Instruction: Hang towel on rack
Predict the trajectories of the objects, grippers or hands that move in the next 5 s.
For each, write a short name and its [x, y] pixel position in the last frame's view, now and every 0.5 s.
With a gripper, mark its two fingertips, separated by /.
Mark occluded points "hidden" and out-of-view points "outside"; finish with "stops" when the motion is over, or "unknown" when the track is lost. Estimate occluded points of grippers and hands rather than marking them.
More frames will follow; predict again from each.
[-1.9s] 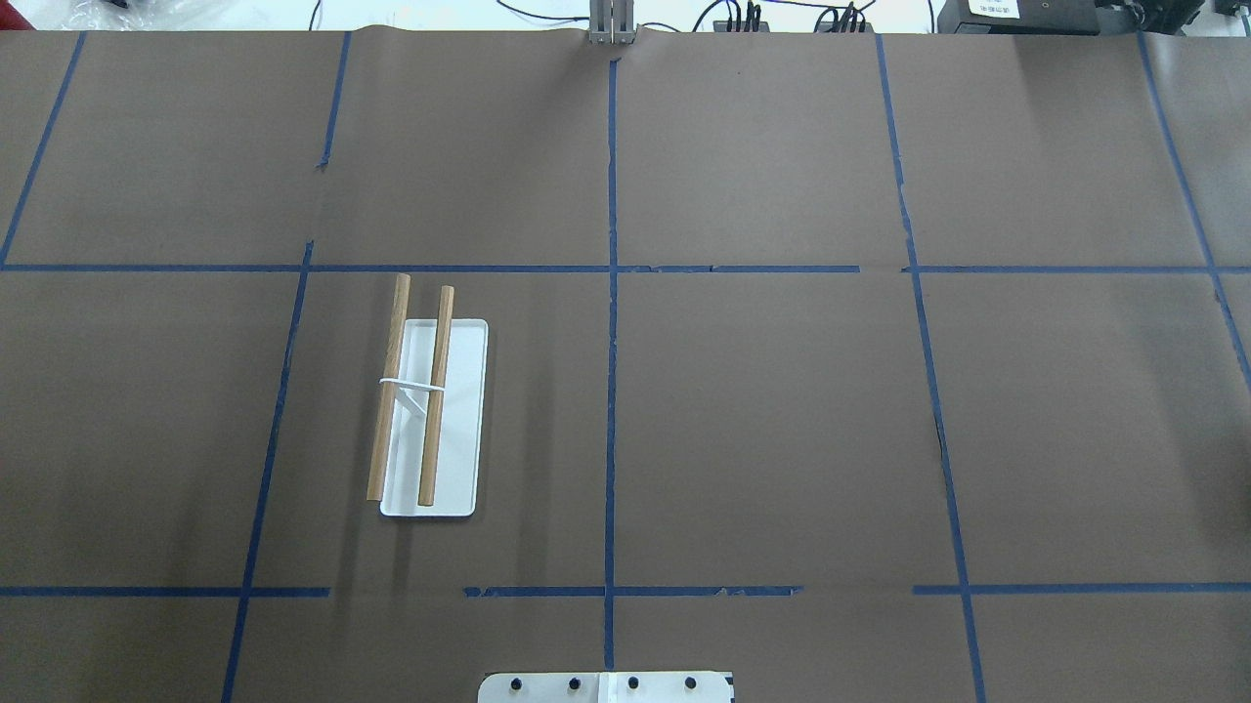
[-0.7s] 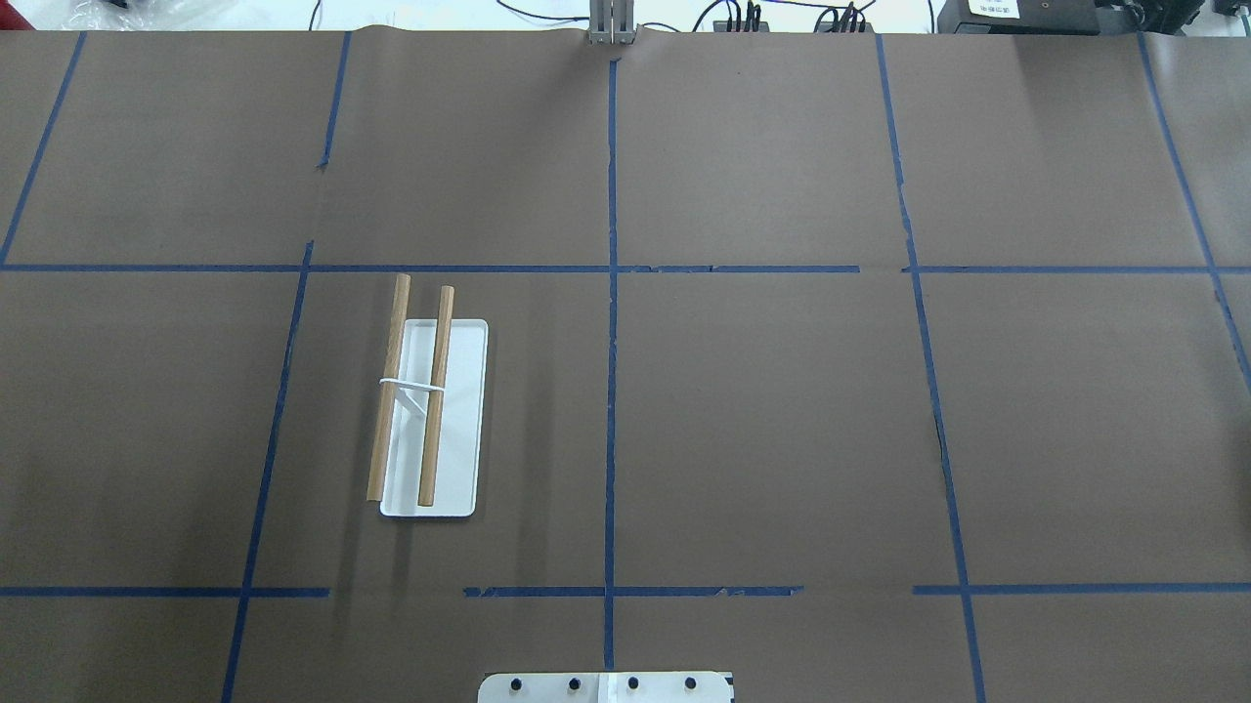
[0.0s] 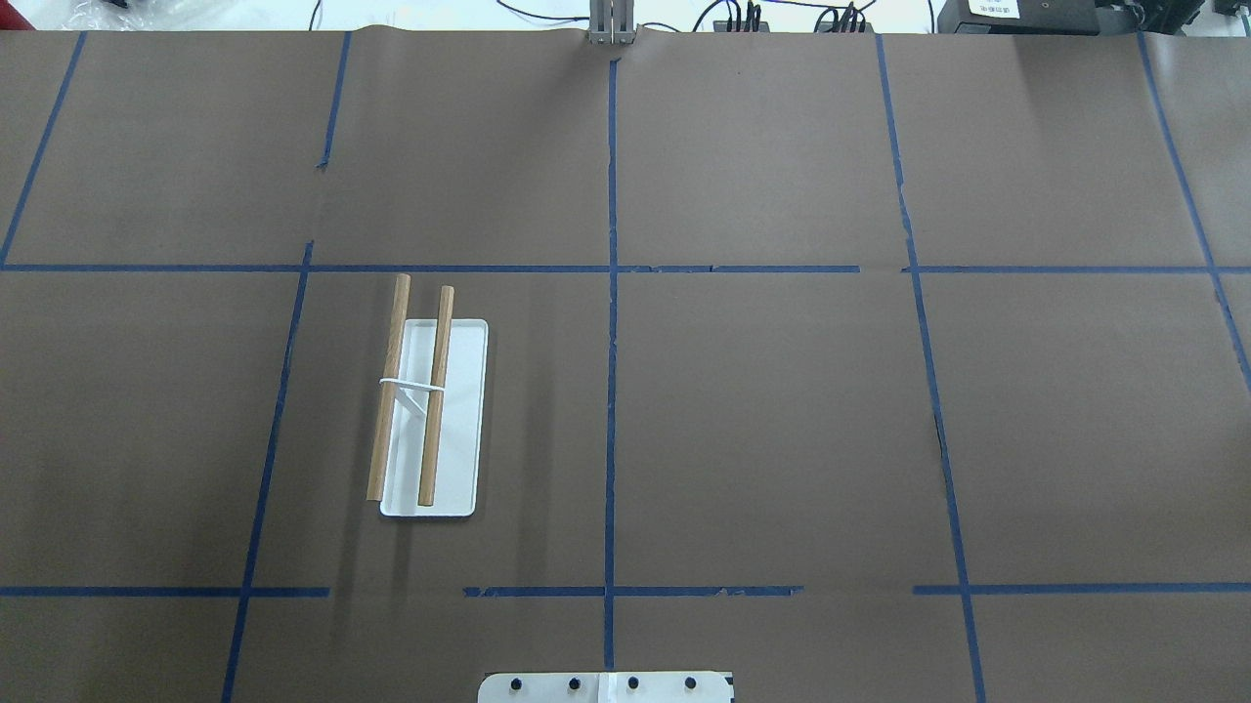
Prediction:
purple towel: hidden hidden [1241, 291] [1235, 193] [1100, 73] [899, 46] [724, 91] [627, 168] [590, 208] stops
robot's left gripper: outside outside outside outside outside outside [64, 94]/[117, 64] [322, 123]/[360, 56] [485, 187]/[521, 109] [531, 196]/[568, 118] [540, 187]/[574, 114]
robot's right gripper: outside outside outside outside [1156, 21]/[1163, 19] outside [739, 75]/[746, 75] [636, 179]/[644, 178] [605, 206]/[613, 205] stops

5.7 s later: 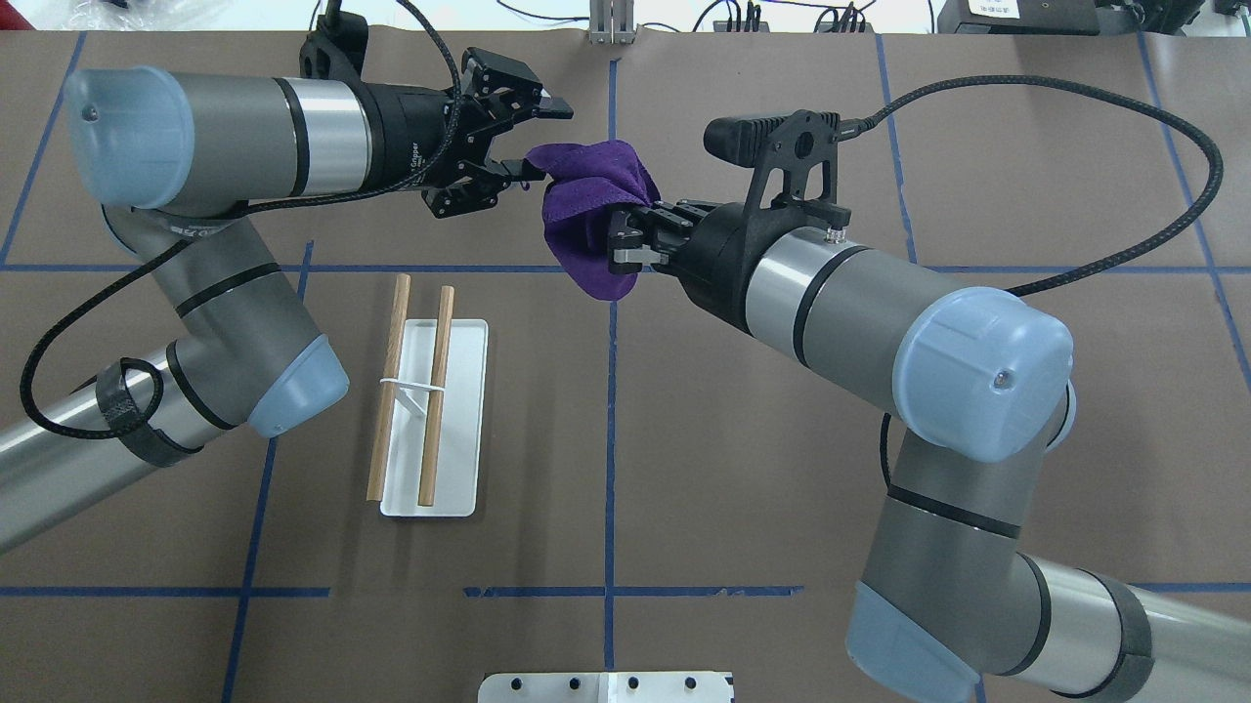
purple towel: [596, 213] [597, 220] [598, 227] [581, 226] [562, 226] [559, 257] [545, 291] [495, 356] [454, 387] [410, 380] [407, 375]
robot's left gripper: [539, 170]/[567, 108] [556, 141]/[558, 137] [554, 134]/[554, 132] [551, 129]/[552, 128] [553, 123]/[554, 122] [547, 115]/[548, 113] [513, 160]/[514, 158] [446, 247]/[447, 245] [360, 307]/[361, 306] [262, 320]/[263, 319] [241, 331]/[244, 330]
robot's right gripper: [609, 207]/[617, 206] [608, 209]/[616, 208] [607, 208]/[617, 206] [581, 216]/[652, 204] [627, 220]/[713, 204] [789, 157]/[866, 150] [922, 141]/[1001, 126] [992, 162]/[1075, 135] [1014, 169]/[1097, 142] stops

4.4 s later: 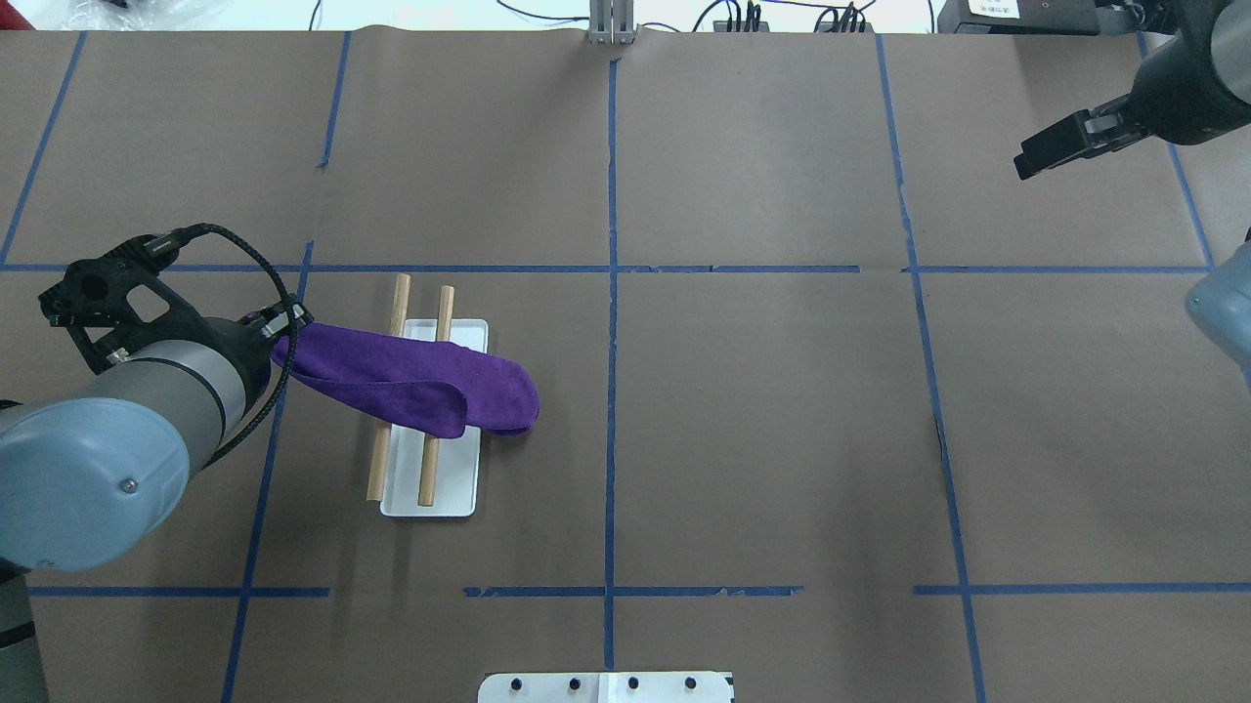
purple towel: [410, 381] [407, 376] [435, 380] stops
robot's left gripper: [268, 319]/[269, 318] [242, 329]/[244, 329] [205, 344]/[267, 321] [165, 312]/[260, 300] [84, 232]/[185, 249] outside/[51, 204] outside outside outside outside outside
robot's right gripper: [1017, 170]/[1099, 144] [1019, 171]/[1101, 146] [1047, 166]/[1129, 143] [1161, 180]/[1244, 145] outside outside outside outside outside outside outside

